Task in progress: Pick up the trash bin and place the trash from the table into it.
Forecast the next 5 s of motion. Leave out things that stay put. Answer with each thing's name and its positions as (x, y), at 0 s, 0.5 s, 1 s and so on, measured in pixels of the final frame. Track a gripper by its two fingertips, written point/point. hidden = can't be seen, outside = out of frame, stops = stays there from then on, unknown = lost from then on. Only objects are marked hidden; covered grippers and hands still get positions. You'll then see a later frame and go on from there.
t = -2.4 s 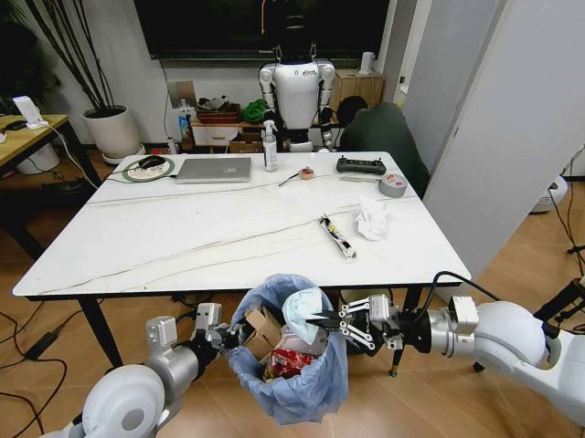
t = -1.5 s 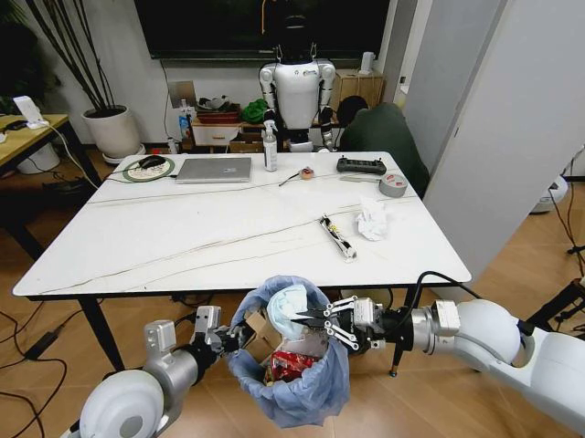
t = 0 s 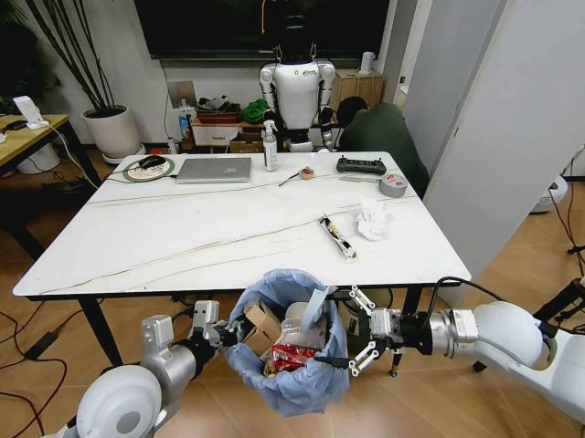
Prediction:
trash bin with blue liner: (287, 342) (283, 344) (279, 346) (274, 349) (269, 350) (269, 349) (268, 348) (268, 347) (268, 346) (270, 345) (274, 346)
light blue face mask: (314, 309) (301, 320) (289, 330) (280, 338) (276, 340) (275, 338) (274, 337) (274, 336) (274, 335) (276, 334) (279, 335)
long snack wrapper: (337, 237) (337, 237) (337, 237) (337, 237) (337, 237) (337, 237) (337, 237) (337, 237) (339, 237) (339, 223) (329, 214)
robot's left gripper: (247, 315)/(248, 315) (247, 316)/(247, 316) (244, 319)/(244, 319) (233, 319)/(233, 319) (231, 319)/(231, 319) (228, 318)/(228, 318) (228, 316)/(228, 316) (229, 316)/(229, 316) (229, 317)/(229, 317) (230, 314)/(230, 314) (237, 316)/(237, 316)
robot's right gripper: (321, 302)/(320, 354) (325, 294)/(323, 347) (351, 224)/(327, 254) (381, 221)/(351, 228) (379, 236)/(351, 243) (369, 240)/(343, 245) (366, 244)/(341, 249) (363, 247)/(338, 251) (357, 249)/(345, 251) (351, 248)/(351, 248) (343, 223)/(343, 223)

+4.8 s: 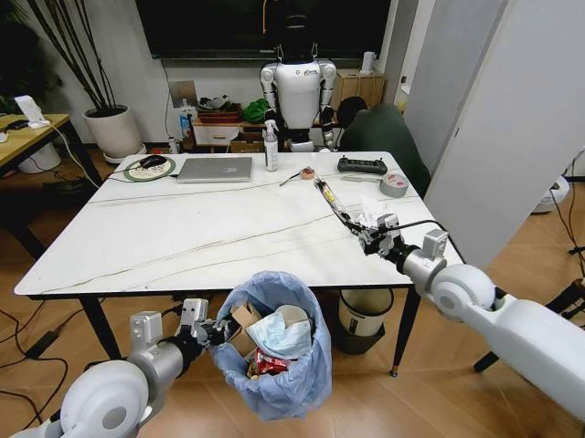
long snack wrapper: (335, 203) (320, 230) (306, 257) (292, 284) (292, 290) (293, 295) (291, 299) (287, 301) stops
robot's right gripper: (349, 226)/(349, 227) (325, 263)/(325, 264) (332, 284)/(332, 284) (337, 282)/(337, 283) (327, 293)/(327, 294) (321, 287)/(324, 302) (322, 276)/(329, 316) (334, 220)/(321, 270) (382, 190)/(352, 198) (384, 210)/(360, 208) (384, 217)/(361, 215)

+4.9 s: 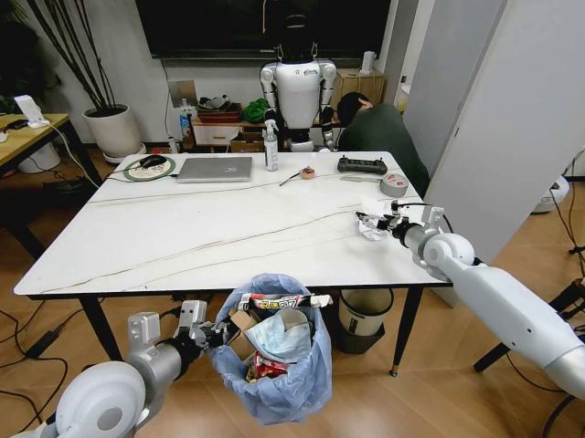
trash bin with blue liner: (272, 349) (273, 347) (273, 346) (272, 345) (273, 344) (273, 343) (273, 342) (276, 340) (276, 338) (275, 334) (274, 332)
light blue face mask: (278, 339) (278, 337) (277, 335) (277, 334) (278, 334) (278, 333) (279, 332) (281, 330) (282, 328) (280, 325) (279, 323)
long snack wrapper: (286, 301) (286, 299) (285, 298) (284, 297) (284, 296) (285, 296) (285, 296) (286, 293) (286, 291) (284, 288) (278, 287)
crumpled white paper: (372, 219) (372, 219) (371, 219) (367, 219) (346, 221) (312, 226) (277, 232) (266, 266) (272, 281) (273, 286) (269, 295)
robot's left gripper: (234, 318)/(234, 318) (234, 317)/(234, 317) (234, 317)/(234, 317) (232, 315)/(232, 315) (233, 314)/(233, 314) (234, 315)/(235, 315) (235, 313)/(235, 313) (237, 310)/(237, 310) (237, 309)/(238, 309) (236, 307)/(236, 307) (234, 306)/(234, 306)
robot's right gripper: (383, 216)/(360, 214) (391, 221)/(368, 220) (388, 225)/(370, 223) (375, 225)/(370, 225) (368, 219)/(368, 219) (351, 186)/(351, 186) (296, 223)/(296, 223) (288, 269)/(288, 269) (292, 282)/(291, 282) (293, 286)/(293, 287) (289, 296)/(289, 296)

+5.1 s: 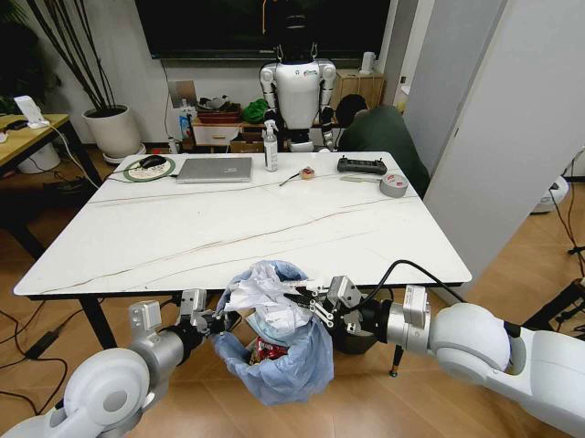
trash bin with blue liner: (274, 332) (273, 333) (272, 333) (271, 337) (269, 342) (268, 344) (268, 342) (265, 342) (262, 345) (241, 356) (211, 358)
light blue face mask: (279, 323) (278, 324) (277, 328) (276, 333) (275, 338) (273, 339) (274, 337) (271, 337) (268, 339) (247, 350) (219, 351)
long snack wrapper: (277, 287) (276, 288) (275, 289) (275, 293) (273, 298) (272, 301) (272, 300) (269, 301) (265, 304) (243, 316) (213, 322)
crumpled white paper: (268, 297) (261, 308) (271, 333) (273, 336) (272, 342) (270, 344) (271, 343) (268, 344) (265, 348) (244, 360) (218, 363)
robot's left gripper: (234, 306)/(234, 306) (234, 306)/(234, 306) (233, 306)/(233, 306) (233, 310)/(233, 310) (231, 314)/(231, 314) (228, 316)/(229, 316) (229, 315)/(229, 315) (224, 314)/(224, 314) (225, 316)/(225, 316) (196, 344)/(196, 344) (169, 339)/(169, 339)
robot's right gripper: (289, 296)/(289, 296) (288, 291)/(282, 305) (294, 282)/(279, 319) (317, 216)/(292, 246) (413, 178)/(385, 186) (480, 221)/(446, 224) (509, 262)/(467, 267) (513, 284)/(470, 287) (509, 295)/(468, 297) stops

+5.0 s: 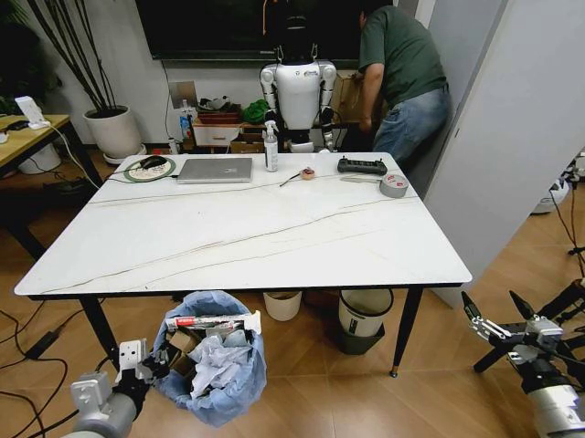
trash bin with blue liner: (211, 358) (217, 360) (222, 356) (226, 356) (231, 355) (234, 356) (239, 359) stops
light blue face mask: (219, 351) (224, 351) (229, 348) (233, 348) (237, 348) (240, 349) (244, 351) stops
long snack wrapper: (213, 322) (216, 321) (219, 318) (223, 318) (227, 318) (230, 318) (233, 322) stops
crumpled white paper: (218, 363) (222, 364) (227, 361) (231, 361) (234, 360) (238, 360) (241, 362) stops
robot's left gripper: (169, 339)/(169, 339) (173, 344)/(173, 344) (178, 342)/(178, 342) (182, 338)/(182, 338) (185, 339)/(185, 339) (191, 343)/(191, 343) (195, 347)/(195, 347) (193, 348)/(194, 348) (195, 349)/(195, 349) stops

